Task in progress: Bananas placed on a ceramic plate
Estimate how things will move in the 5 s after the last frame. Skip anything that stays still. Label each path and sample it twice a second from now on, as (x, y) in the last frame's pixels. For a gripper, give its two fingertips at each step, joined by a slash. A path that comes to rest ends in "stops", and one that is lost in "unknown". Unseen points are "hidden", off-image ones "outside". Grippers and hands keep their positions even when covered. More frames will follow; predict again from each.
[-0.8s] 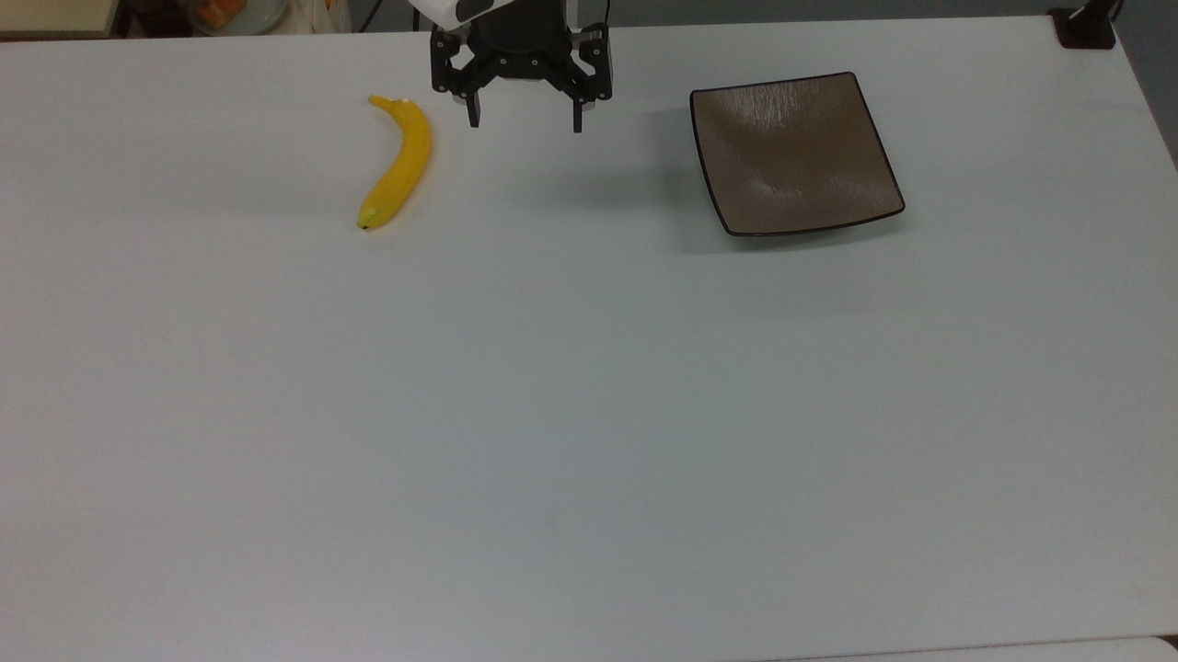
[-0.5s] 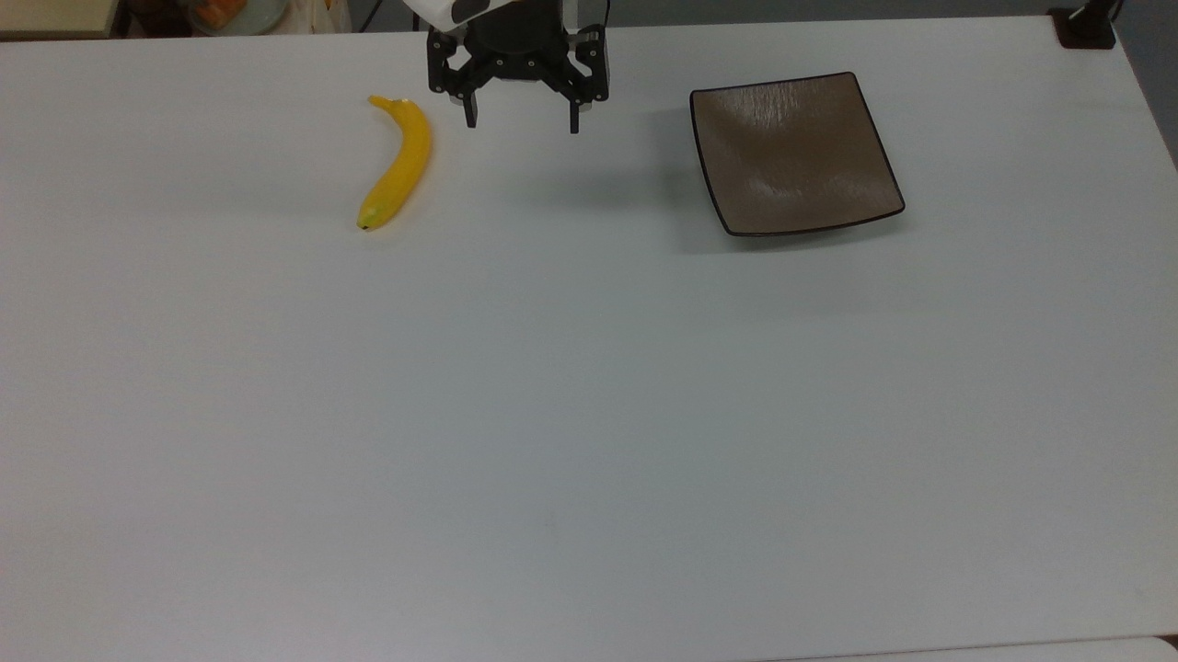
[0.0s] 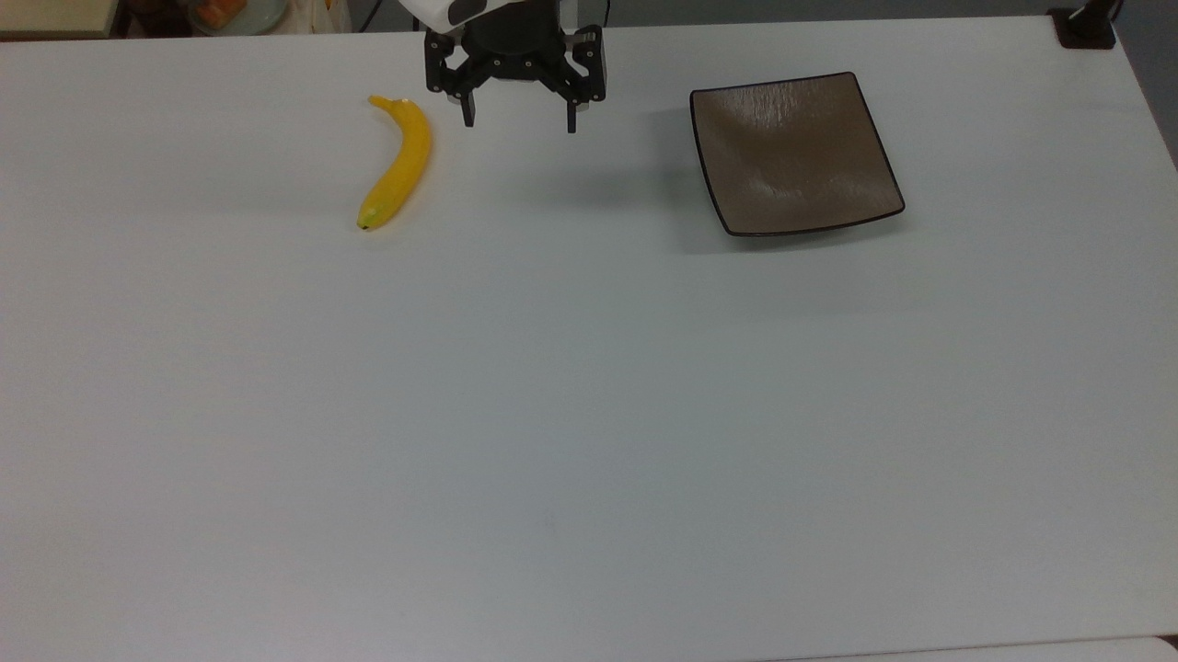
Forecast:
yellow banana: (409, 164) (409, 164) (409, 164) (409, 164) (409, 164) (409, 164) (409, 164) (407, 164) (405, 162) (414, 157) (498, 147)
gripper: (473, 117)/(566, 122) (474, 119)/(565, 124) (458, 115)/(548, 123) (404, 112)/(492, 124) (362, 110)/(448, 123) (372, 121)/(449, 132) (384, 145)/(455, 156) (391, 156)/(449, 165) (407, 161)/(430, 164) (409, 151)/(433, 154) (490, 147)/(516, 148)

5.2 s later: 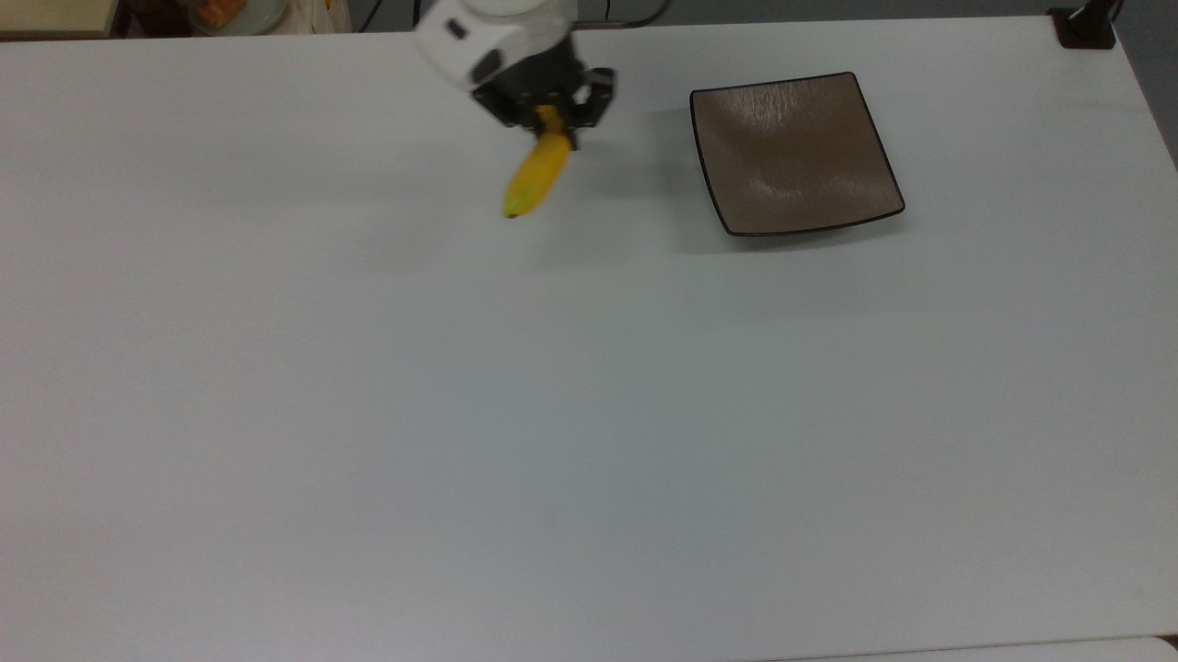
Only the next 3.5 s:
yellow banana: (539, 143) (689, 125) (785, 163) (802, 160) stops
gripper: (541, 143)/(568, 143) (692, 119)/(719, 116) (760, 129)/(819, 122) (753, 127)/(837, 118) (619, 114)/(701, 109) (475, 83)/(567, 87) (437, 68)/(530, 69) (432, 69)/(526, 70)

